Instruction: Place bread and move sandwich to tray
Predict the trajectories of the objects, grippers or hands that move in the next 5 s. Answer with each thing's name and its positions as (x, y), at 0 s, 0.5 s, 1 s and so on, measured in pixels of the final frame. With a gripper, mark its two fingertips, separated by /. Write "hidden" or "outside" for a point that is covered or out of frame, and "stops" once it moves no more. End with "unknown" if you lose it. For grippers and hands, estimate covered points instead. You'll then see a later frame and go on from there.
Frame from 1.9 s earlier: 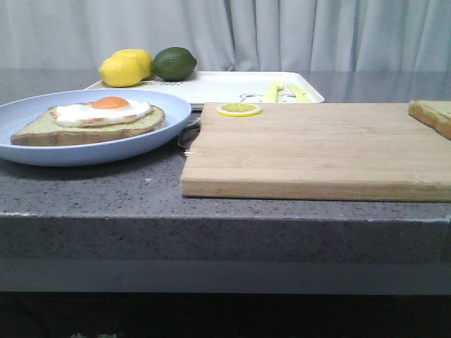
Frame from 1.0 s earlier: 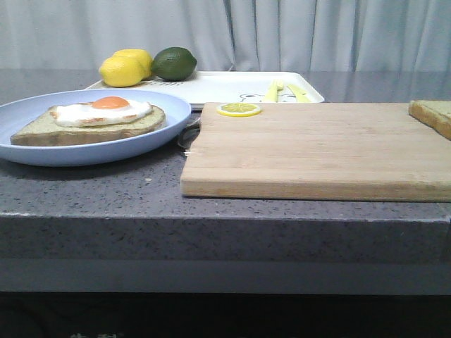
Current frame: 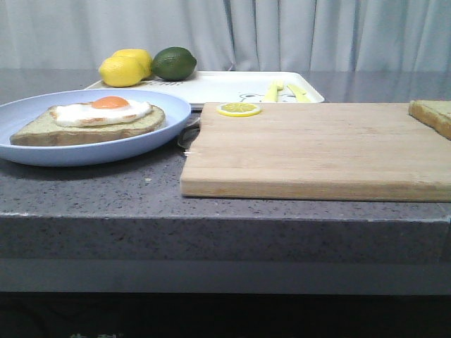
plain bread slice: (435, 117) (435, 117) (435, 117) (435, 117) (435, 117) (435, 117) (435, 117) (437, 111) (439, 97) (439, 93) (422, 51)

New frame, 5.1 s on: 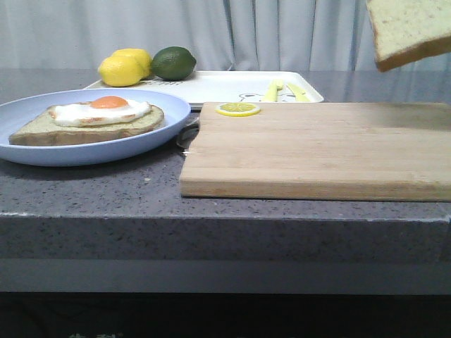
plain bread slice: (416, 28) (209, 9) (83, 60) (85, 84) (83, 89) (86, 97) stops
robot's right gripper: outside outside (150, 13)/(156, 24) (150, 44)/(155, 53) (147, 41)/(157, 59) (172, 45)/(187, 72) (238, 19)/(254, 34) outside outside outside outside

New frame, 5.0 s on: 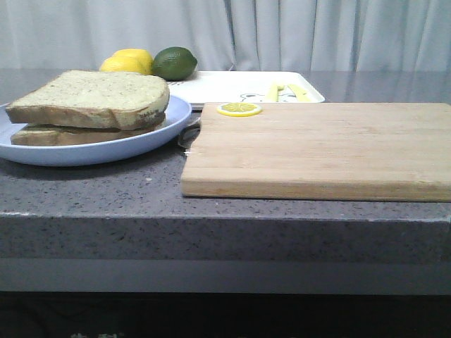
plain bread slice: (87, 100) (87, 100) (86, 100) (81, 97) (96, 78) (141, 43) (180, 18) (192, 38) (204, 58) (209, 66) (209, 67)
light blue plate: (86, 128) (86, 128) (85, 128) (80, 127) (94, 108) (138, 67) (176, 37) (188, 57) (200, 77) (205, 84) (205, 84)
bread slice with fried egg: (89, 123) (89, 123) (87, 124) (80, 122) (90, 104) (137, 65) (177, 37) (189, 55) (201, 74) (207, 82) (207, 82)
robot's left gripper: outside outside outside/(36, 146) (21, 140)/(25, 139) outside outside (149, 43)/(150, 42) (164, 76)/(165, 75) (158, 72)/(168, 63) (136, 12)/(137, 11) outside

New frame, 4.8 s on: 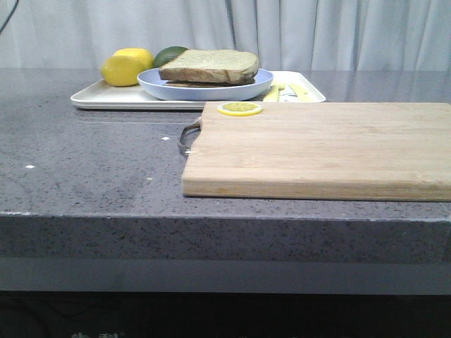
robot's left gripper: (139, 0)/(139, 0) outside (29, 7)/(29, 7) outside outside outside outside outside outside outside outside

